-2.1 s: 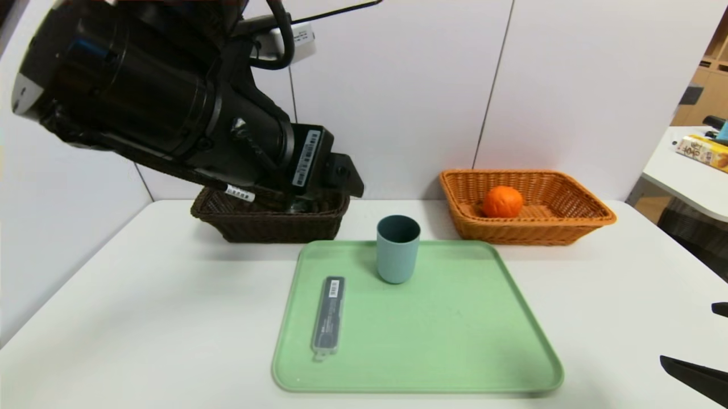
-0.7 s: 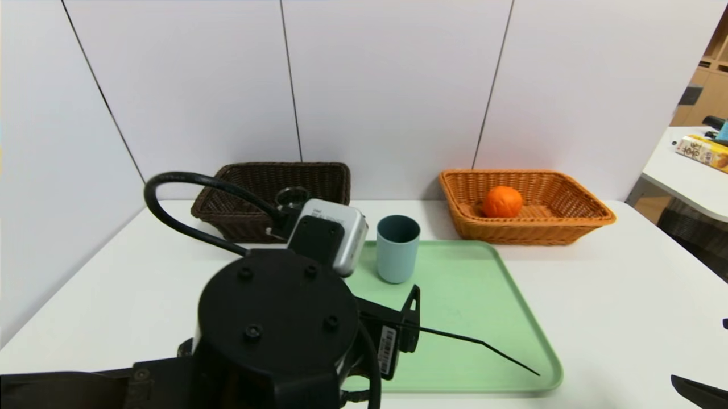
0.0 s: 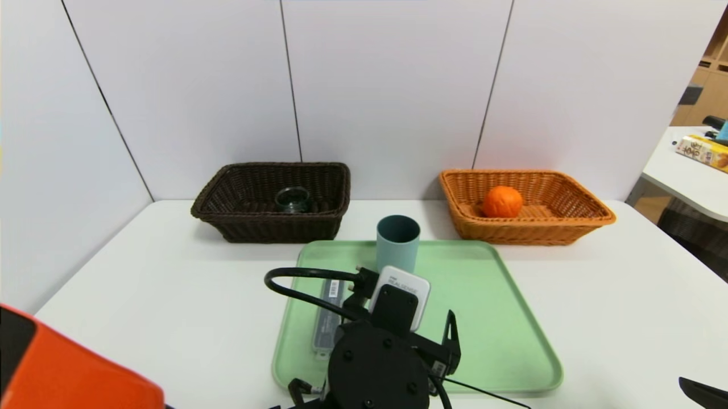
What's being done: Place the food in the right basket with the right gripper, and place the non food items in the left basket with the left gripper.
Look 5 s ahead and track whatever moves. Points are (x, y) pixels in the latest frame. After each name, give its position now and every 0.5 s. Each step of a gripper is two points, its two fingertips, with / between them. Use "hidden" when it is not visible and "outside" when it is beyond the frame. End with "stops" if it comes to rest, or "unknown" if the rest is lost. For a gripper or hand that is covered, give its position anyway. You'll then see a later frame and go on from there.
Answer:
light blue cup: (397, 249) (397, 249) (397, 249) (397, 249) hidden hidden hidden hidden hidden (344, 184) (285, 156)
robot's left gripper: (378, 284)/(449, 314) (368, 255)/(428, 276) (369, 255)/(426, 274) (371, 242)/(426, 260) (374, 236)/(428, 252) (381, 228)/(435, 244) (387, 232)/(422, 241) (385, 231)/(419, 241) (373, 205)/(410, 218) (327, 163)/(367, 176) (269, 132)/(306, 140)

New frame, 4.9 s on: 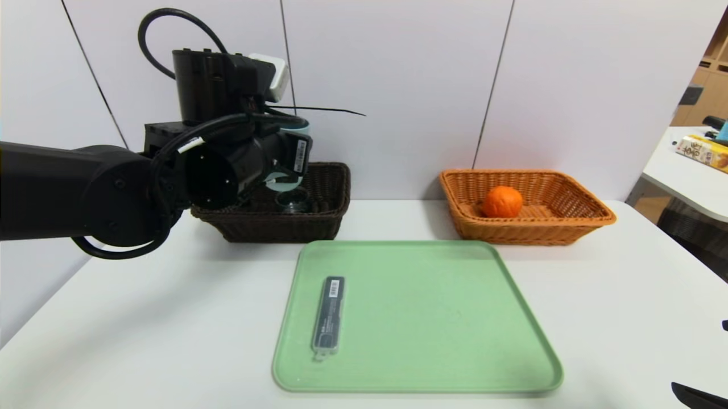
light blue cup: (287, 156) (274, 160) (261, 164) (249, 168) (249, 173) (252, 193) (259, 202) (259, 202) hidden hidden hidden
robot's left gripper: (274, 133)/(312, 142) (248, 135)/(281, 142) (237, 144)/(267, 149) (236, 157)/(265, 160) (238, 159)/(266, 162) (234, 161)/(270, 164) (228, 158)/(271, 162) (225, 148)/(276, 155) (231, 185)/(293, 201) (232, 257)/(304, 274) (270, 299)/(341, 315)

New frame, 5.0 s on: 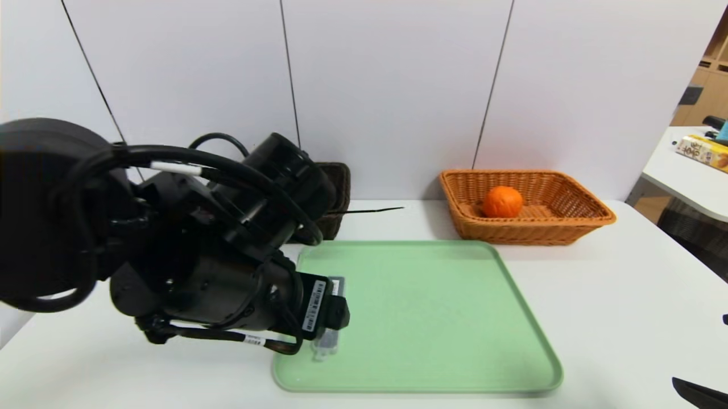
flat grey plastic case: (329, 317) (329, 317) (329, 317) (329, 317) (329, 317) (329, 317) (329, 317) (326, 316) (322, 304) (312, 259) (290, 190)
robot's left gripper: (270, 299)/(341, 315) (296, 296)/(362, 306) (312, 296)/(375, 305) (309, 300)/(369, 308) (306, 302)/(365, 308) (308, 304)/(365, 309) (315, 308)/(360, 312) (321, 313)/(338, 315) (317, 297)/(335, 300) (313, 244)/(333, 252) (292, 174)/(307, 189)

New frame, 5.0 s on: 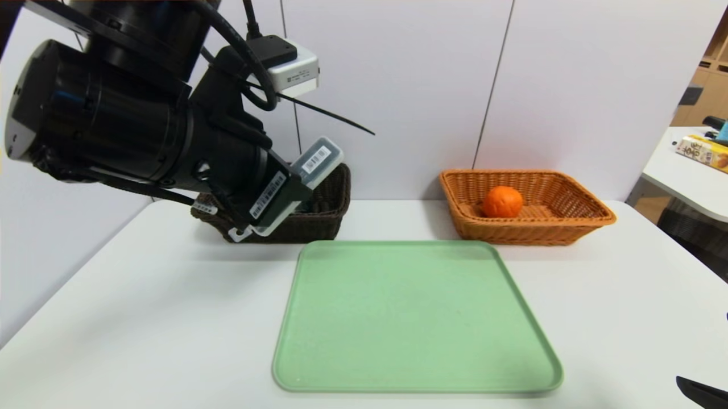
flat grey plastic case: (290, 190) (285, 176) (281, 150) (287, 166) (284, 191) hidden hidden hidden hidden hidden hidden
robot's left gripper: (292, 174)/(307, 189) (291, 160)/(302, 178) (289, 137)/(295, 156) (296, 162)/(299, 178) (293, 184)/(296, 199) (294, 173)/(299, 203) (287, 148)/(297, 190) (270, 90)/(304, 131) (218, 125)/(268, 154) (135, 205)/(196, 233) (58, 272)/(130, 301)
robot's right gripper: (682, 384)/outside (683, 388)/outside (682, 390)/outside (681, 392)/(727, 330) (679, 397)/(724, 333) (677, 401)/(721, 338) (676, 401)/(721, 338) (678, 396)/(725, 333) (677, 390)/(725, 329) (678, 374)/outside (715, 376)/outside

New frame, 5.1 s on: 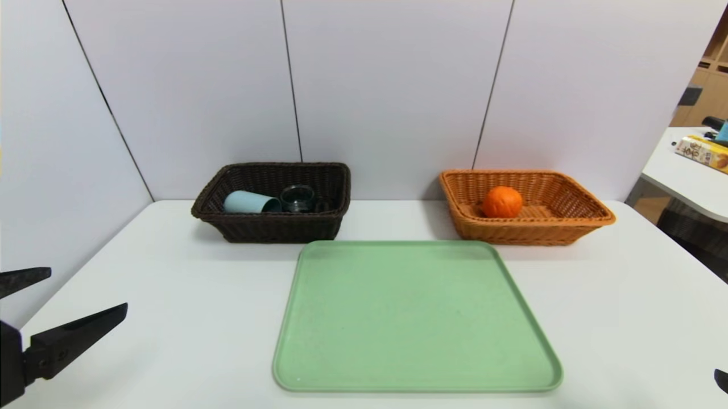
robot's left gripper: (49, 277)/(123, 307) outside/(71, 367) outside outside outside outside outside outside outside outside outside
robot's right gripper: (718, 379)/outside outside outside outside outside outside outside outside outside stops

